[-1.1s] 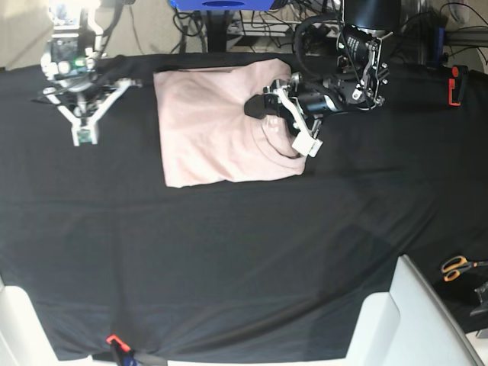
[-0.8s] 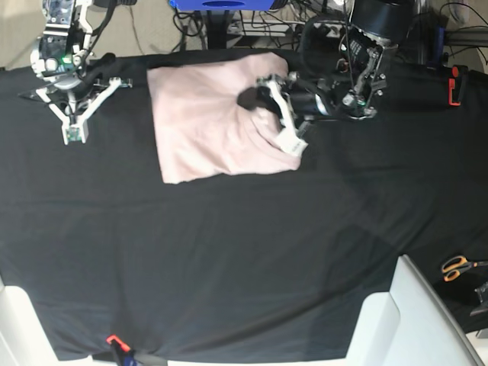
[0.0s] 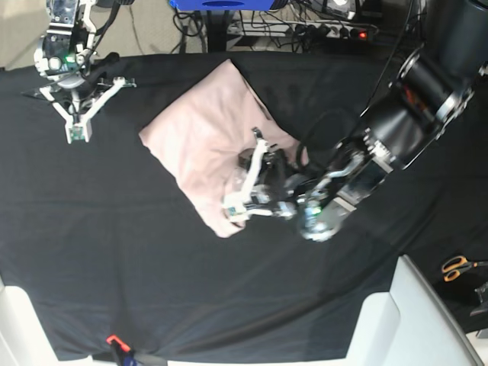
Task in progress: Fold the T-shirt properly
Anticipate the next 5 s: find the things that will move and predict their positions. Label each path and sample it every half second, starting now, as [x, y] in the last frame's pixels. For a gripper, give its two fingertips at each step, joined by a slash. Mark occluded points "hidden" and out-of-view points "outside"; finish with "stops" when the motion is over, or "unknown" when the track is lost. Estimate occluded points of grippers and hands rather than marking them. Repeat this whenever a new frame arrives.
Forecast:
pink T-shirt: [220, 149] [204, 159] [200, 164] [199, 167] [198, 171] stops
robot's left gripper: [245, 161]/[243, 156] [222, 182]/[222, 177] [212, 189]/[212, 183] [195, 190]/[196, 184] [204, 192]/[204, 186] [209, 214]/[210, 192] [209, 268]/[210, 227] [206, 206]/[206, 206] [227, 142]/[227, 142] [248, 111]/[248, 110] [320, 146]/[320, 145]
robot's right gripper: [96, 114]/[95, 115] [95, 115]/[94, 115] [95, 116]/[94, 116] [94, 116]/[94, 116] [93, 116]/[93, 116] [93, 117]/[92, 117] [93, 117]/[93, 117] [92, 126]/[91, 126] [92, 127]/[92, 127] [93, 122]/[93, 122] [144, 143]/[143, 143]

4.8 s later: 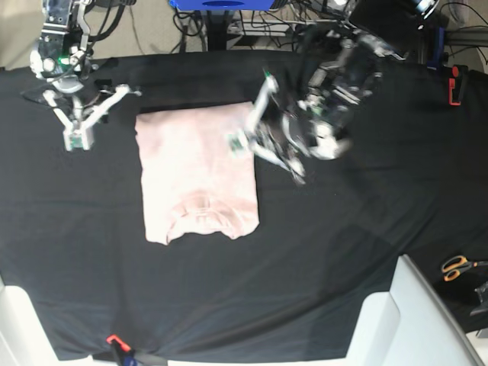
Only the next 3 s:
robot's left gripper: [257, 126]/[257, 126] [391, 86]/[391, 85] [395, 80]/[395, 80] [390, 73]/[390, 73] outside outside [313, 10]/[313, 9]
robot's right gripper: [106, 126]/[106, 126] [161, 168]/[160, 168] [148, 139]/[148, 139] [114, 140]/[114, 140] [134, 3]/[134, 3] outside outside

